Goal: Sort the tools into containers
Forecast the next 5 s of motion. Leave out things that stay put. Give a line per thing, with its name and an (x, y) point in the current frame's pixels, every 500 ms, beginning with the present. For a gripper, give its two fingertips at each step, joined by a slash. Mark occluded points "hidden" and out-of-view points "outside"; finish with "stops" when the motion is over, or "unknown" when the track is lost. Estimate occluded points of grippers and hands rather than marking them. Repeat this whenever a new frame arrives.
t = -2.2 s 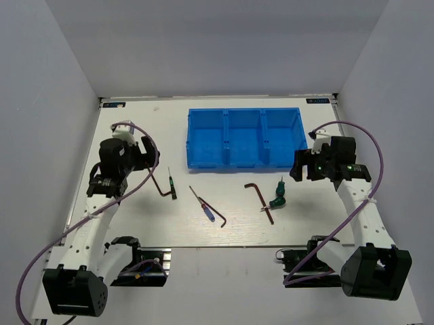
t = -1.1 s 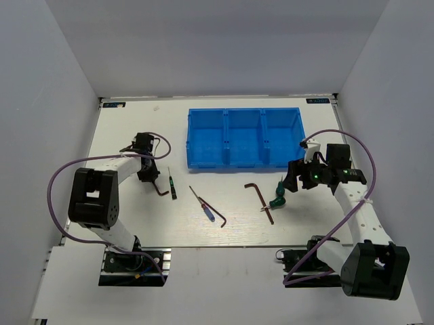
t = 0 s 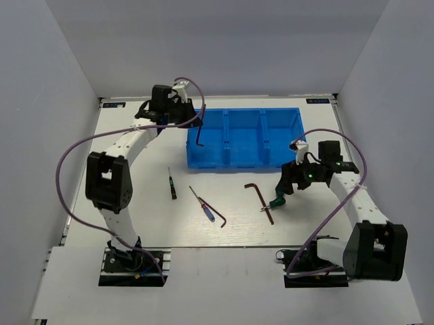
small brown hex key: (201, 127) (204, 142) stops
large brown hex key: (261, 201) (261, 201) (261, 201) (261, 201) (261, 205) (240, 180) (213, 145) (209, 138) (212, 142) stops
stubby green screwdriver: (280, 188) hidden hidden hidden hidden (282, 179) stops
stubby green screwdriver: (275, 203) (275, 203) (275, 203) (287, 201) (299, 199) (300, 198) hidden (300, 198) stops
robot's left gripper: (202, 124)/(202, 124) (203, 136)/(212, 137) (199, 138)/(206, 140) (208, 178)/(211, 178) (215, 189)/(218, 190) (216, 201)/(219, 201) (213, 198)/(217, 197) (213, 203)/(218, 202) (219, 208)/(225, 208) (216, 214)/(223, 213) (218, 214)/(218, 214)
robot's right gripper: (276, 189)/(289, 181) (264, 194)/(277, 183) (253, 197)/(267, 185) (255, 192)/(255, 192) (255, 194)/(255, 193) (235, 174)/(235, 174) (203, 132)/(203, 132) (200, 123)/(211, 120) (254, 134)/(260, 133) (270, 162)/(277, 162) (278, 163)/(284, 163)

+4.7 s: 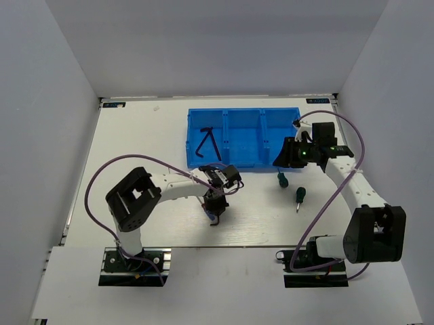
medium brown hex key: (215, 210) (221, 207) (216, 180) (205, 145) (203, 138) (207, 146) hidden (207, 146) stops
stubby green screwdriver: (282, 179) (282, 179) (282, 179) (282, 179) (282, 179) (278, 173) (264, 154) (236, 137) (243, 149) (243, 153) (243, 153)
robot's left gripper: (217, 214)/(218, 214) (221, 212)/(221, 212) (223, 182)/(223, 182) (205, 143)/(205, 142) (201, 138)/(206, 137) (208, 136)/(215, 136) (226, 154)/(232, 157) (255, 185)/(266, 192) (294, 178)/(308, 186) (291, 192)/(305, 201) (292, 193)/(300, 198)
robot's right gripper: (274, 163)/(281, 163) (281, 167)/(288, 168) (285, 182)/(293, 181) (283, 184)/(296, 181) (275, 182)/(288, 178) (279, 180)/(284, 179) (259, 156)/(263, 154) (244, 125)/(255, 123) (328, 140)/(343, 144) (333, 157)/(346, 163) (327, 165)/(339, 172)

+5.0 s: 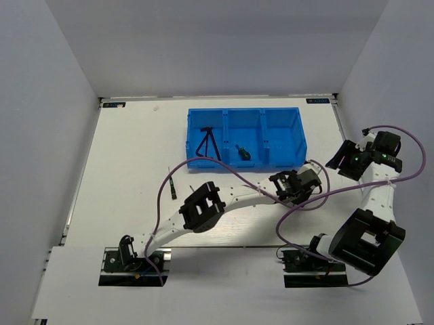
blue-handled screwdriver: (203, 205) (203, 205) (203, 205) (203, 205) (203, 205) (203, 205) (205, 202) (233, 168) (272, 133) (281, 141) (281, 146)
robot's left gripper: (292, 193)/(301, 199) (271, 194)/(276, 198) (255, 138)/(261, 140) (242, 136)/(257, 140) (192, 146)/(199, 146) (149, 192)/(167, 185) (144, 198)/(162, 191) (158, 201)/(175, 196) (161, 193)/(177, 190) (167, 190)/(175, 189) (182, 176)/(184, 175)
robot's right gripper: (327, 165)/(339, 172) (323, 170)/(332, 175) (310, 180)/(315, 181) (286, 191)/(293, 187) (244, 209)/(247, 203) (207, 212)/(213, 204) (204, 210)/(205, 209) (236, 171)/(238, 170) (277, 140)/(279, 139) (279, 137)/(295, 134) (299, 146)/(302, 145)

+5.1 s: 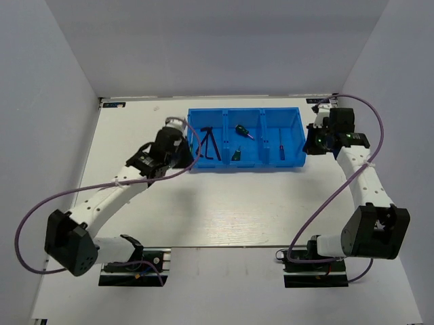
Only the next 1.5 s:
thin black and green screwdriver: hidden (267, 133) (285, 135) (279, 149)
robot's left gripper: (190, 158)/(192, 158) (264, 137)/(265, 138) (281, 140)/(284, 141) (278, 136)/(285, 136)
robot's right gripper: (304, 149)/(304, 149) (313, 160)/(317, 160) (309, 172)/(313, 173) (305, 173)/(314, 175)

